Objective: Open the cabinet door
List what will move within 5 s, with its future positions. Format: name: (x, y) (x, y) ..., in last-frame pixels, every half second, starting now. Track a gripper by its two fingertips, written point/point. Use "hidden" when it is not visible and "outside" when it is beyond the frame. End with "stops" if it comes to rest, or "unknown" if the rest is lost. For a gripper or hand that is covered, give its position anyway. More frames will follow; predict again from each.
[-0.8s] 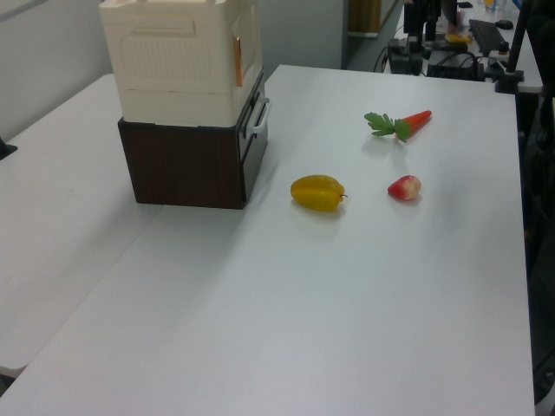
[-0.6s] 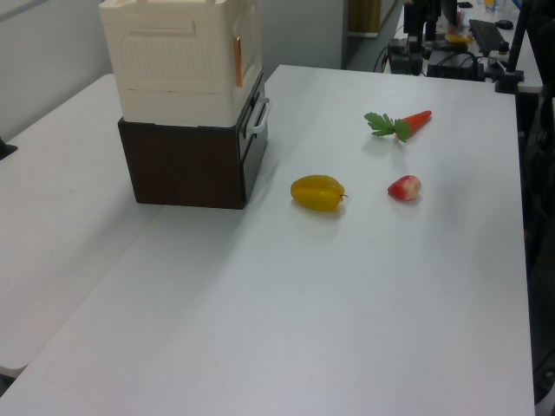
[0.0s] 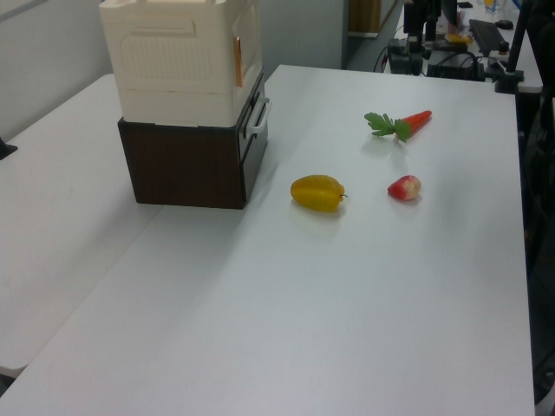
gripper: (431, 41)/(416, 53) (434, 43)/(420, 55) (432, 47)/(418, 59) (411, 47)/(395, 56) (397, 53)/(382, 62) (353, 64)/(340, 75) (303, 74)/(289, 88) (277, 74)/(259, 86) (264, 61)/(245, 70) (247, 72)/(234, 78) (239, 73)/(235, 75)

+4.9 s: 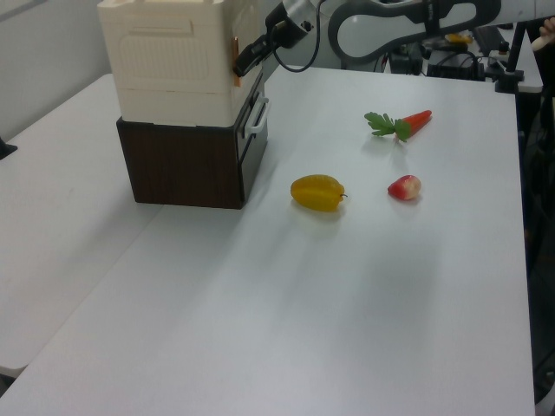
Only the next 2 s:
cream cabinet door with orange handle: (243, 42) (245, 42) (262, 41) (287, 36) (306, 28)
gripper: (239, 73)/(235, 75) (242, 74)/(238, 76) (270, 74)/(266, 75) (334, 67)/(332, 68) (388, 51)/(375, 60)

